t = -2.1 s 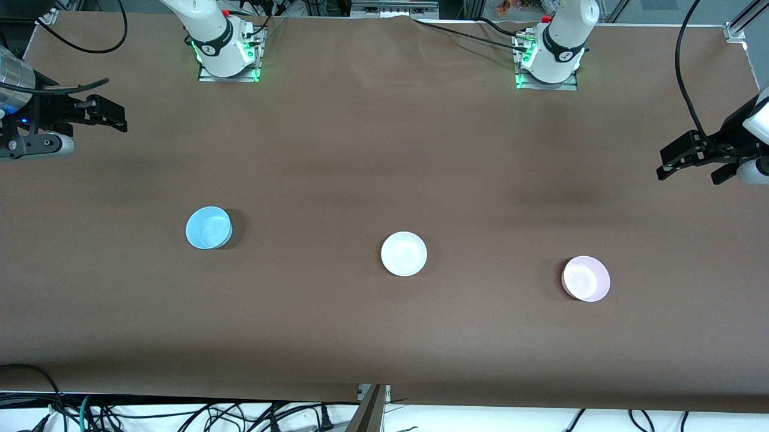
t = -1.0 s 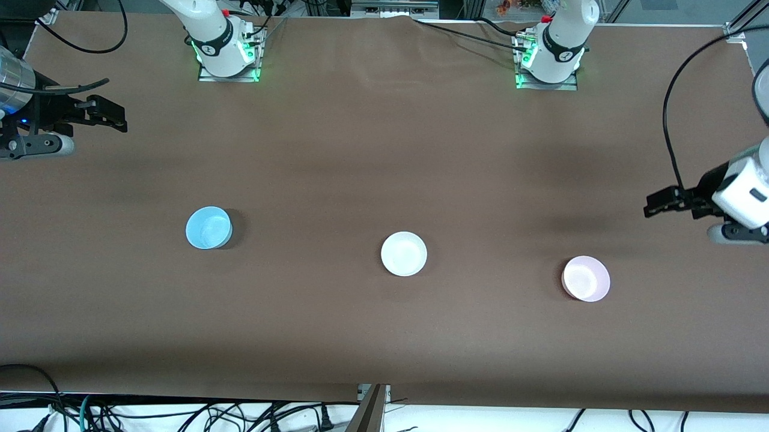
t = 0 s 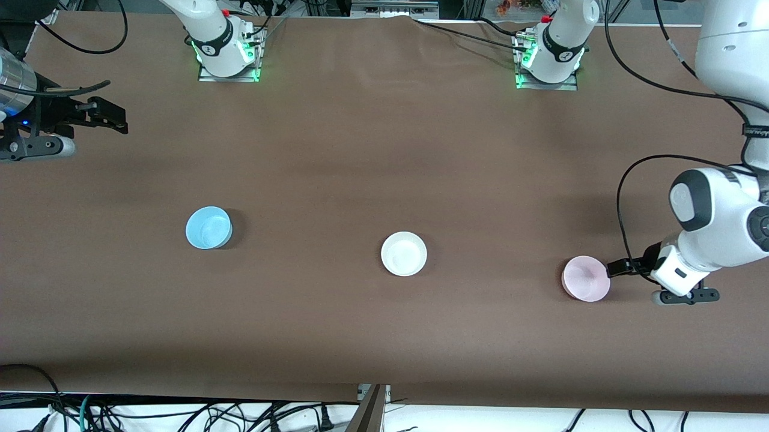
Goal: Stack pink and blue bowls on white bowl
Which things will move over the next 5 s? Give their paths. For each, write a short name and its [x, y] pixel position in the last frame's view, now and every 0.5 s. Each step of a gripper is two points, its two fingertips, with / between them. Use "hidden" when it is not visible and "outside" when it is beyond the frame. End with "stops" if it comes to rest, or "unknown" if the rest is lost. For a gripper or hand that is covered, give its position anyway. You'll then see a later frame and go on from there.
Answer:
robot's left gripper: [608, 274]/[641, 272] [597, 274]/[626, 272] [592, 275]/[619, 273] [592, 275]/[618, 273] [593, 274]/[617, 272] [595, 272]/[611, 271] stops
robot's right gripper: [74, 133]/[124, 129] [74, 133]/[124, 129] [74, 133]/[124, 129] [74, 133]/[124, 129] [69, 135]/[119, 132] [69, 153]/[118, 151] [69, 180]/[118, 178] [99, 220]/[141, 218] [129, 237]/[164, 237] [146, 245]/[179, 246] [158, 245]/[190, 245]

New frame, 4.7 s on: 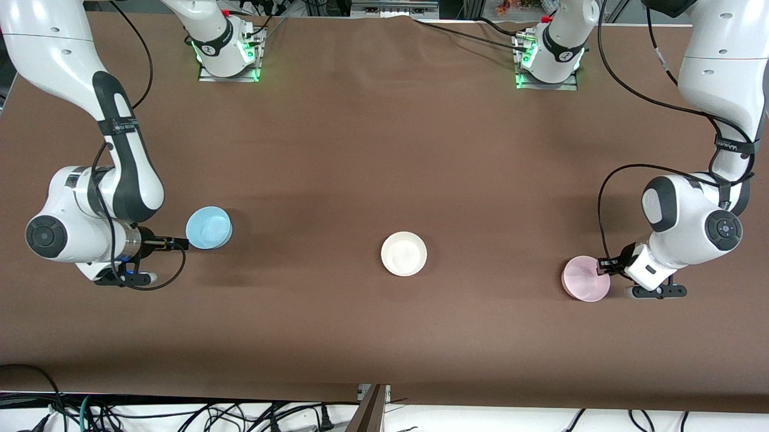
pink bowl: [586, 278] [586, 278] [584, 275] [582, 272] [582, 283] [551, 288] [495, 278] [454, 266] [423, 255] [415, 251] [410, 250]
robot's left gripper: [598, 272]/[609, 272] [598, 273]/[607, 273] [600, 273]/[604, 273] [602, 273]/[603, 273] [603, 280]/[604, 280] [571, 284]/[572, 284] [514, 270]/[515, 269] [465, 250]/[466, 249] [440, 243]/[441, 243] [429, 238]/[430, 237] [424, 237]/[425, 237]
robot's right gripper: [152, 245]/[184, 245] [162, 241]/[193, 242] [168, 237]/[199, 238] [168, 237]/[199, 238] [172, 238]/[203, 238] [162, 237]/[194, 237] [161, 224]/[193, 224] [164, 232]/[196, 232] [173, 232]/[203, 232] [184, 233]/[196, 233] [189, 230]/[191, 231]

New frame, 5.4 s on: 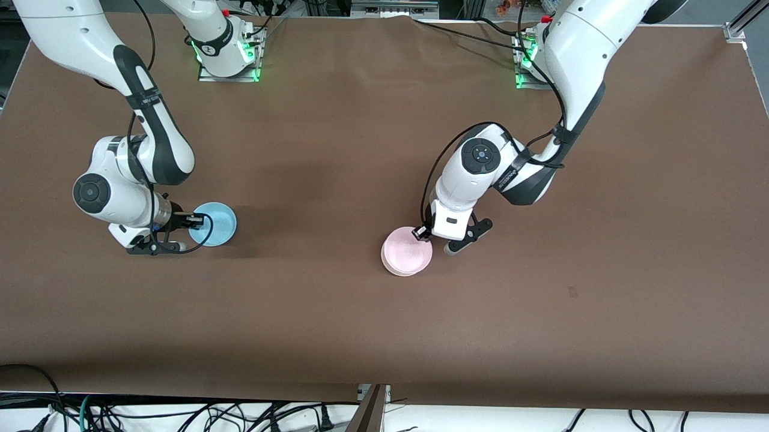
blue bowl: [213, 224] [223, 221] [231, 220] [241, 218] [252, 217] [261, 216] [291, 220] [321, 223] [365, 233] [392, 237] [402, 239]
robot's left gripper: [424, 238]/[424, 238] [420, 237]/[421, 237] [419, 241]/[420, 240] [420, 241]/[420, 241] [417, 243]/[422, 240] [417, 247]/[422, 244] [429, 260]/[429, 260] [456, 272]/[456, 272] [509, 285]/[509, 284] [576, 289]/[576, 289] [630, 282]/[630, 282]
robot's right gripper: [195, 226]/[196, 226] [205, 224]/[206, 224] [212, 224]/[213, 224] [227, 222]/[228, 222] [241, 221]/[242, 221] [243, 221]/[244, 221] [260, 219]/[262, 219] [303, 224]/[304, 224] [348, 234]/[349, 234] [375, 237]/[376, 237] [387, 239]/[389, 240]

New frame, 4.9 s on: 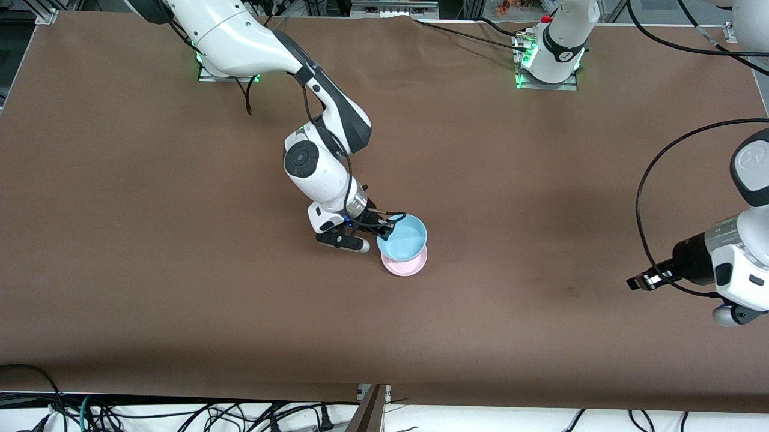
blue bowl: [401, 238] [405, 242] [405, 253] stops
robot's left gripper: [629, 284]/[629, 284] [622, 279]/[622, 279] [621, 278]/[621, 278] [621, 278]/[622, 277] [623, 278]/[623, 278] [630, 278]/[630, 278] [645, 256]/[645, 256] [652, 205]/[653, 205] [652, 172]/[671, 172] [639, 167]/[674, 167] [641, 167]/[688, 167]
robot's right gripper: [385, 238]/[386, 238] [388, 243]/[389, 244] [382, 245]/[395, 247] [357, 238]/[389, 243] [281, 228]/[318, 226] [184, 206]/[226, 199] [119, 159]/[167, 154] [48, 121]/[103, 119] [57, 99]/[110, 98] [67, 108]/[119, 107] [71, 113]/[122, 112]

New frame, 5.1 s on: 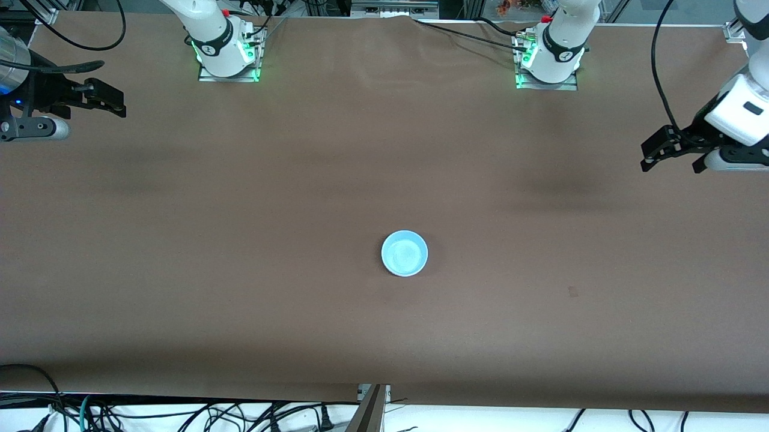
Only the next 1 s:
robot's left gripper: [643, 168]/[691, 169] [654, 180]/[701, 181] [649, 181]/[697, 184]

